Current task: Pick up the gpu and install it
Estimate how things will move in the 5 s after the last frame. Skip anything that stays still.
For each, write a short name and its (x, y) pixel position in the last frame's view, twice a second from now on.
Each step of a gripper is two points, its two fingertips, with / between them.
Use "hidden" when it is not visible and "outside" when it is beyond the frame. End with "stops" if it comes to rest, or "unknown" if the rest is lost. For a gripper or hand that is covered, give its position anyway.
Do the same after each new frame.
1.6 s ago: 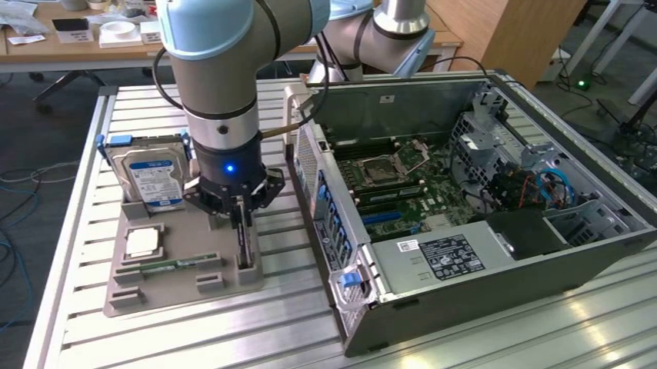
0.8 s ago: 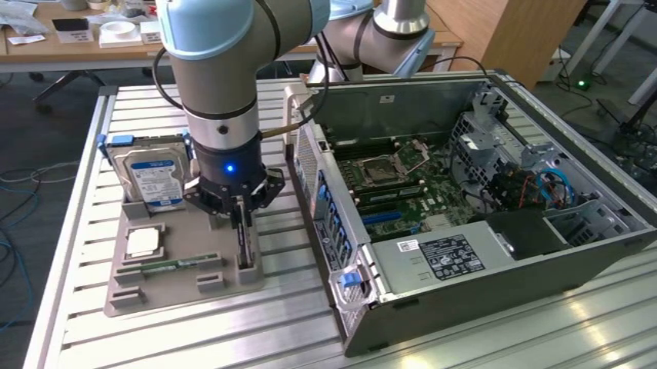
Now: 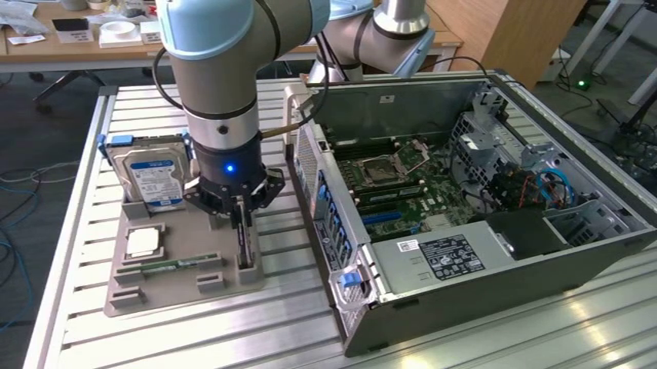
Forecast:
black graphics card: (242, 225) (242, 224) (242, 221) (242, 216) (241, 211) (240, 204) (239, 198) (239, 190) (237, 181) (236, 170) (235, 160)
gripper: (246, 223)/(235, 224) (246, 222)/(235, 223) (246, 219)/(235, 220) (246, 214)/(234, 216) (245, 209)/(234, 210) (245, 202)/(233, 204) (244, 195)/(232, 196) (244, 187)/(231, 188) (243, 178)/(230, 179) (243, 168)/(230, 169) (242, 157)/(229, 158)

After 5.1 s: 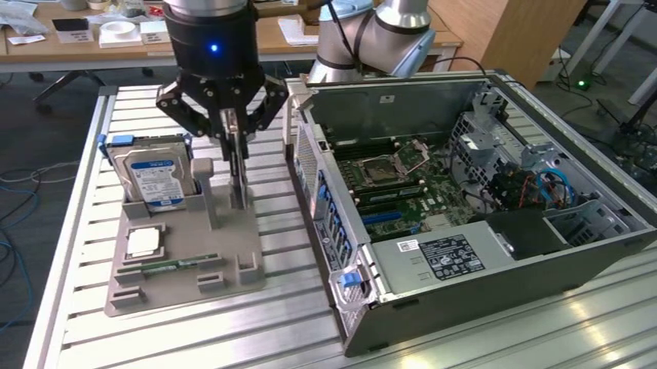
black graphics card: (235, 158) (235, 150) (235, 143) (234, 138) (234, 134) (234, 133) (235, 132) (237, 131) (242, 131) (247, 130) (253, 130)
gripper: (242, 155)/(229, 156) (242, 145)/(228, 147) (242, 139)/(228, 140) (242, 135)/(227, 136) (241, 131)/(227, 132) (241, 129)/(227, 130) (241, 129)/(227, 130) (243, 128)/(229, 130) (248, 128)/(234, 129) (254, 128)/(239, 129) (259, 127)/(245, 128)

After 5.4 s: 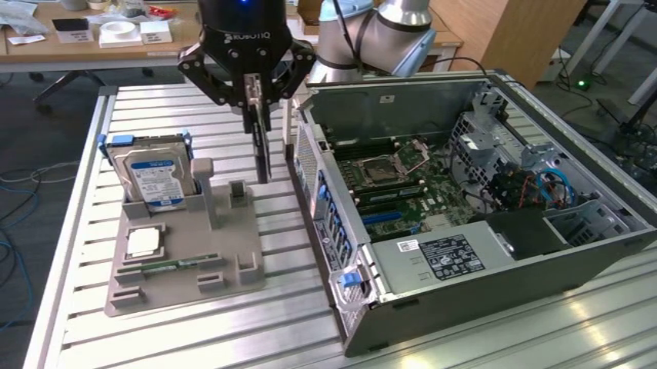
black graphics card: (258, 129) (266, 129) (273, 128) (279, 126) (286, 126) (293, 125) (300, 124) (304, 123) stops
gripper: (264, 127)/(250, 128) (270, 126)/(256, 127) (276, 125)/(262, 126) (282, 124)/(269, 126) (288, 124)/(275, 125) (295, 123)/(282, 124) (303, 122)/(289, 123) (308, 120)/(295, 122) stops

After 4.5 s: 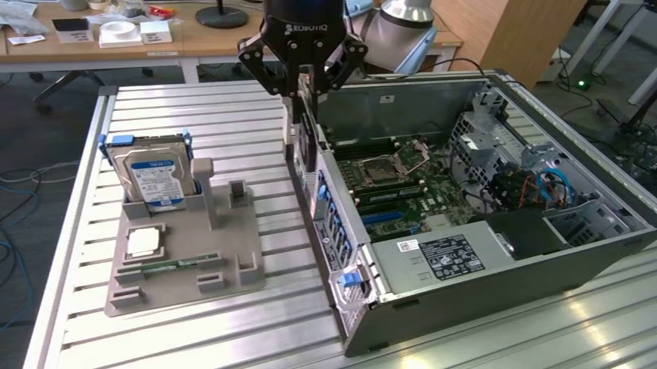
black graphics card: (306, 119) (307, 119) (309, 119) (312, 118) (319, 117) (327, 116) (336, 114) (346, 113) (357, 111) (367, 109) (377, 107)
gripper: (309, 117)/(296, 119) (310, 119)/(296, 120) (310, 118)/(297, 119) (315, 118)/(301, 119) (321, 117)/(308, 118) (329, 116)/(316, 117) (337, 115)/(325, 116) (347, 113)/(335, 114) (357, 111)/(345, 112) (368, 109)/(356, 109) (378, 106)/(366, 107)

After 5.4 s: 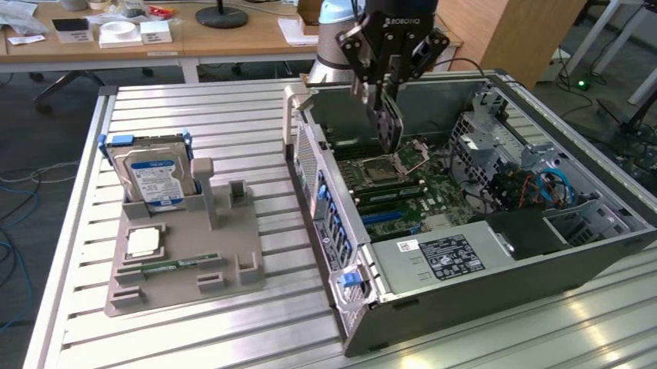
black graphics card: (385, 106) (393, 104) (401, 103) (411, 100) (419, 99) (430, 97) (441, 96) (451, 94) (462, 93) (472, 91) (480, 90)
gripper: (386, 104)/(374, 105) (395, 102)/(383, 103) (403, 99)/(392, 100) (411, 97)/(400, 98) (421, 96)/(411, 96) (433, 94)/(423, 95) (446, 92)/(436, 93) (458, 91)/(448, 92) (469, 90)/(459, 91) (480, 89)/(470, 89) (491, 88)/(481, 88)

